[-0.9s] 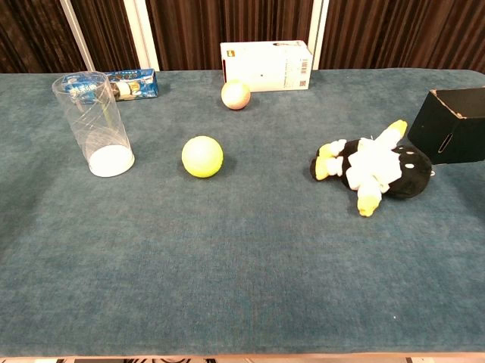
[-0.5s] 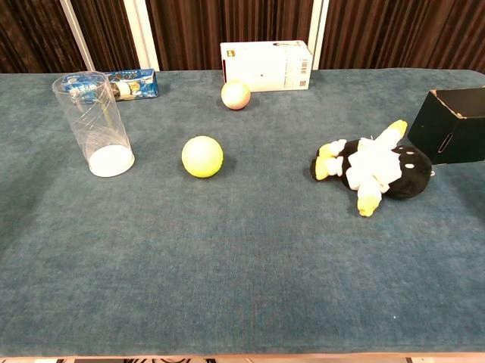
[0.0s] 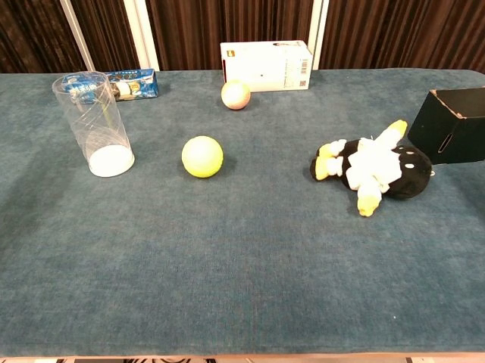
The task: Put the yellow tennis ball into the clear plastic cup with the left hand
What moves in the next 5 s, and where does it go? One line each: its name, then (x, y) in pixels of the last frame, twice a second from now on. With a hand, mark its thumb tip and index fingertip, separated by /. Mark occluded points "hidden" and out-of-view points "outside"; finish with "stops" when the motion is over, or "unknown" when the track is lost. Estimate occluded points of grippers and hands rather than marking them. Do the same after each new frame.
yellow tennis ball: (202, 157) (202, 157) (202, 157) (202, 157) (202, 157) (202, 157) (203, 157) (208, 150) (220, 125) hidden hidden
left robot hand: outside outside outside (126, 133)/(187, 70) (162, 166)/(211, 111) (187, 180)/(224, 130) (205, 184)/(229, 146) (218, 174)/(232, 152) (230, 151)/(246, 127) outside outside

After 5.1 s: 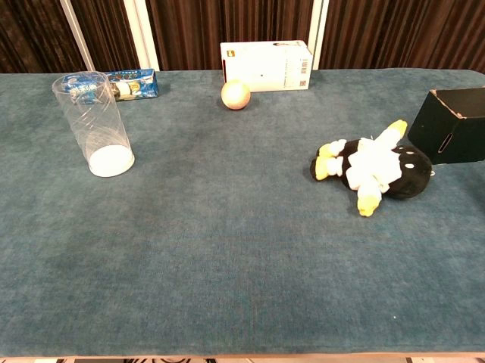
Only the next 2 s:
yellow tennis ball: hidden (43, 23) (66, 69) (109, 147) (108, 147)
left robot hand: outside (64, 52)/(83, 24) (73, 80)/(96, 49) (70, 83)/(102, 41) outside

